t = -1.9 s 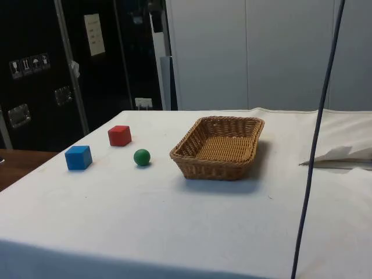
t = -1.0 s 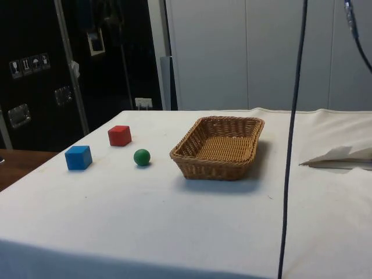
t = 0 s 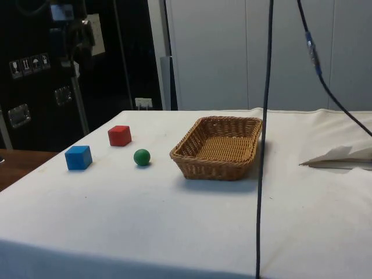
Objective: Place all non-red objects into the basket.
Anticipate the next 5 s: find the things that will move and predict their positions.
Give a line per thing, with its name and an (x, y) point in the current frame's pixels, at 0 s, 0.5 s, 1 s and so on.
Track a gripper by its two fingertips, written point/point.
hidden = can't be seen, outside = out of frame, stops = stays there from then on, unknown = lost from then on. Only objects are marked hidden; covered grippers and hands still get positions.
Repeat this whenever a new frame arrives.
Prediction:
blue cube: (78, 158) (78, 158) (78, 158) (78, 158) (78, 158) (78, 158) (78, 158) (78, 158) (78, 158) (77, 157) (74, 140)
black robot gripper: (67, 74)/(89, 68) (62, 93)/(83, 84) (56, 109)/(76, 99) (56, 124)/(74, 113) (61, 139)/(77, 127) (68, 146)/(84, 135) (71, 154)/(86, 144) (73, 162)/(88, 150) (75, 165)/(85, 154) (74, 165)/(83, 154) (71, 148)/(80, 137)

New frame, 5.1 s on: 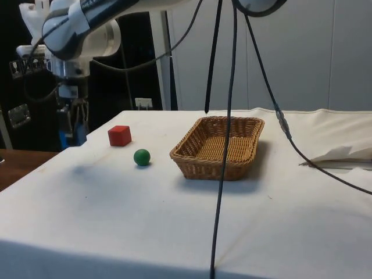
blue cube: (73, 135) (73, 119) (73, 102) (73, 84) (80, 75) (86, 66) (95, 61) (107, 62) (118, 61) (127, 59) (138, 56)
black robot gripper: (70, 144)/(80, 133) (70, 127)/(79, 117) (71, 109)/(80, 100) (73, 90)/(80, 84) (79, 81)/(86, 75) (86, 72)/(92, 66) (95, 67)/(101, 61) (108, 67)/(113, 62) (120, 66)/(124, 61) (130, 63)/(133, 59) (141, 61)/(143, 56)

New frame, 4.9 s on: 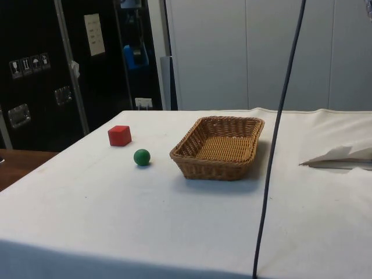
blue cube: (136, 56) (147, 53) (159, 52) (172, 52) (187, 65) (206, 84) (215, 105) (222, 121) (227, 134) (231, 142) (232, 143)
black robot gripper: (139, 62)/(141, 57) (151, 59)/(152, 54) (163, 57)/(163, 53) (177, 59)/(175, 54) (192, 72)/(190, 67) (211, 92)/(209, 85) (221, 114)/(218, 105) (228, 131)/(224, 121) (231, 143)/(227, 132) (233, 151)/(228, 136) (230, 144)/(225, 129)

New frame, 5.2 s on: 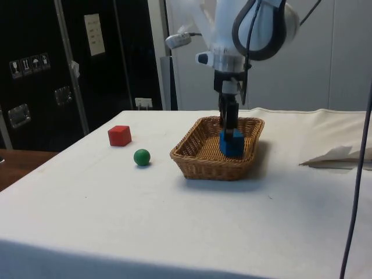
black robot gripper: (229, 139)/(224, 125) (219, 124)/(215, 112) (201, 112)/(198, 102) (183, 111)/(182, 100) (165, 120)/(166, 109) (147, 129)/(150, 117) (139, 139)/(143, 127) (138, 149)/(143, 138) (136, 159)/(142, 147) (137, 162)/(144, 149) (140, 163)/(146, 152)

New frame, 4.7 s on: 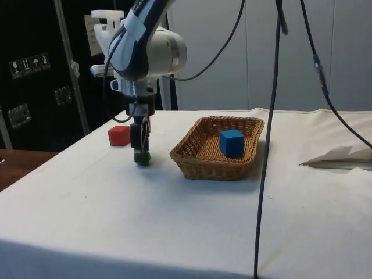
green ball: (142, 158) (142, 158) (141, 151) (149, 132) (162, 117) (178, 104) (195, 101) (207, 112) (214, 127) (211, 139) (203, 144)
black robot gripper: (138, 163)/(145, 150) (142, 163)/(146, 153) (144, 158)/(146, 149) (151, 138)/(154, 131) (164, 124)/(166, 117) (182, 110)/(183, 104) (200, 106)/(200, 101) (212, 118)/(211, 112) (218, 134)/(218, 127) (220, 140)/(220, 132) (217, 137)/(218, 129)

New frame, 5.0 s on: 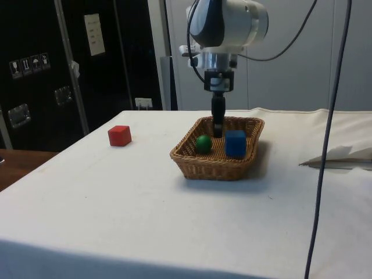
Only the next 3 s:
black robot gripper: (217, 137)/(218, 129) (206, 122)/(208, 116) (192, 106)/(196, 102) (177, 92)/(184, 88) (163, 83)/(171, 78) (154, 78)/(164, 73) (149, 74)/(160, 69)

